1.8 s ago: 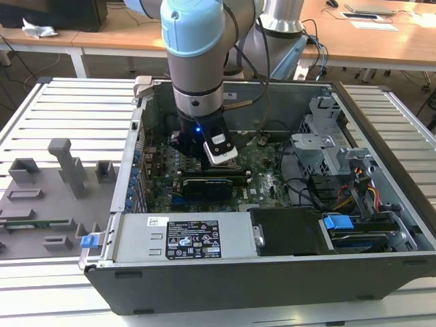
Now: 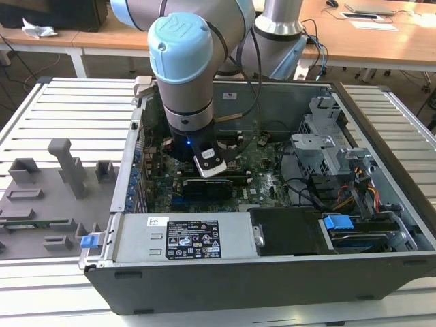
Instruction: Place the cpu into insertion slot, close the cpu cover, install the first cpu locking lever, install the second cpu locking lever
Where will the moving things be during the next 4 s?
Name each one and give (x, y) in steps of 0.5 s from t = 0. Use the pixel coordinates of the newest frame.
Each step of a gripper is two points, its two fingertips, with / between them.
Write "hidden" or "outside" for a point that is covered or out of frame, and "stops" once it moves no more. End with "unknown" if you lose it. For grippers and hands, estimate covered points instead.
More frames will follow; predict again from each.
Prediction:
metal cpu locking lever: (191, 163) (192, 162) (193, 161) (195, 159) (200, 158) (205, 158) (209, 158) stops
gripper: (200, 170)/(199, 170) (199, 171)/(199, 171) (199, 167)/(199, 167) (200, 163)/(200, 163) (206, 165)/(206, 165) (213, 162)/(213, 162) (216, 158)/(216, 158) (220, 157)/(219, 157) (220, 155)/(220, 155)

